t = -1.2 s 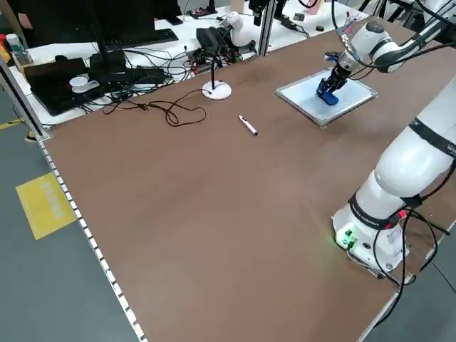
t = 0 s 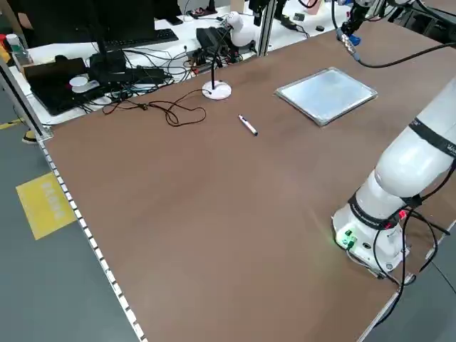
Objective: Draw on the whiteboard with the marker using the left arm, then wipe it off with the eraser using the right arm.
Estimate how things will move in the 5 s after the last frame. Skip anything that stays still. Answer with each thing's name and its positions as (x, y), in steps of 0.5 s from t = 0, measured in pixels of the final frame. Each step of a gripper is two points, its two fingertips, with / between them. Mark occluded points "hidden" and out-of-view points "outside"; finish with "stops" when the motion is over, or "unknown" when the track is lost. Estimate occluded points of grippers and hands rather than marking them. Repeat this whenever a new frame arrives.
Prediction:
blue whiteboard eraser: (351, 38) (364, 44) (376, 50) (389, 56) (390, 58) (390, 59) (390, 60) (390, 60) (390, 62) stops
right gripper: (344, 36)/(352, 33) (357, 42)/(365, 40) (370, 48)/(378, 46) (383, 54)/(391, 52) (384, 56)/(392, 54) (384, 57)/(392, 54) (385, 58)/(392, 55) (385, 58)/(393, 55) (384, 59)/(394, 56) (382, 57)/(394, 53) (378, 44)/(393, 40)

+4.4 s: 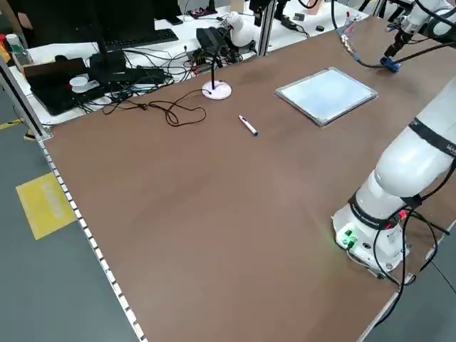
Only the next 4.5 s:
right gripper: (383, 59)/(394, 56) (379, 47)/(393, 42) (375, 34)/(392, 29) (373, 26)/(391, 21) outside outside outside outside outside outside

